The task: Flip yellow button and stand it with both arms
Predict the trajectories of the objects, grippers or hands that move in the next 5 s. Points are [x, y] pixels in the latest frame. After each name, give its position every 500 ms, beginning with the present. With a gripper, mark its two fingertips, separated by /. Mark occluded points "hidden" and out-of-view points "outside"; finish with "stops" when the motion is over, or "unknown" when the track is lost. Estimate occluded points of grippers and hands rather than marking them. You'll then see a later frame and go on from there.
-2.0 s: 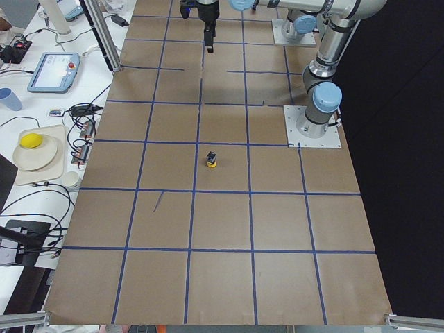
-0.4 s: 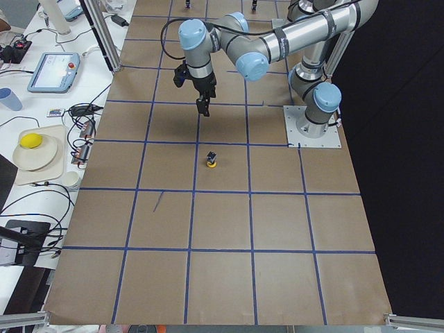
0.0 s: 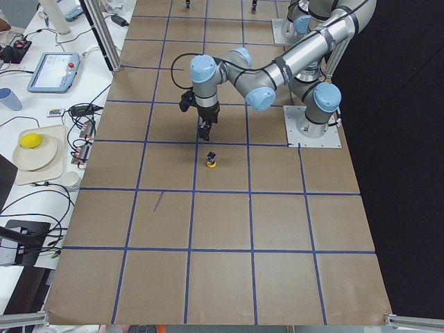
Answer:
yellow button with black body: [212, 160] [212, 160] [212, 160] [211, 159] [209, 156] [208, 153] [206, 151] hidden hidden hidden hidden
robot's left gripper: [208, 141]/[215, 125] [209, 161]/[220, 146] [207, 163]/[219, 149] [209, 165]/[218, 150] [209, 165]/[218, 152] [211, 162]/[215, 156] [204, 149]/[209, 142] [200, 103]/[204, 96] [203, 51]/[205, 42] [206, 10]/outside outside

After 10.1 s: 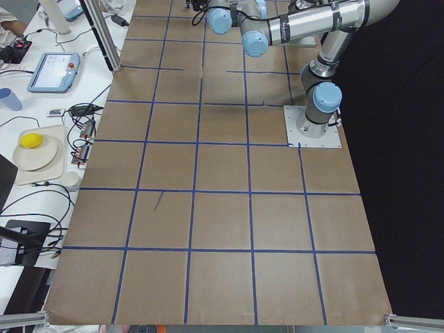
robot's left gripper: outside outside outside outside outside outside outside outside outside outside [209, 19]/outside

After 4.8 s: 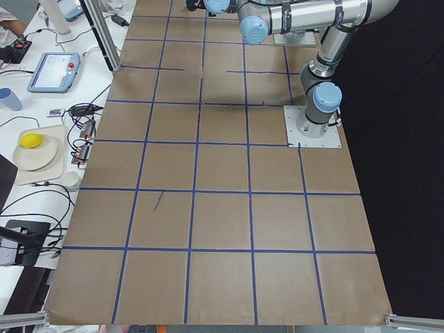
robot's left gripper: [209, 7]/outside [209, 30]/[207, 7] [212, 43]/[209, 23] [208, 52]/[209, 36] [211, 53]/[215, 40] [210, 56]/[213, 42] stops
robot's right gripper: outside outside outside outside outside [215, 1]/outside [215, 3]/outside [215, 4]/[219, 1] [213, 5]/outside outside outside

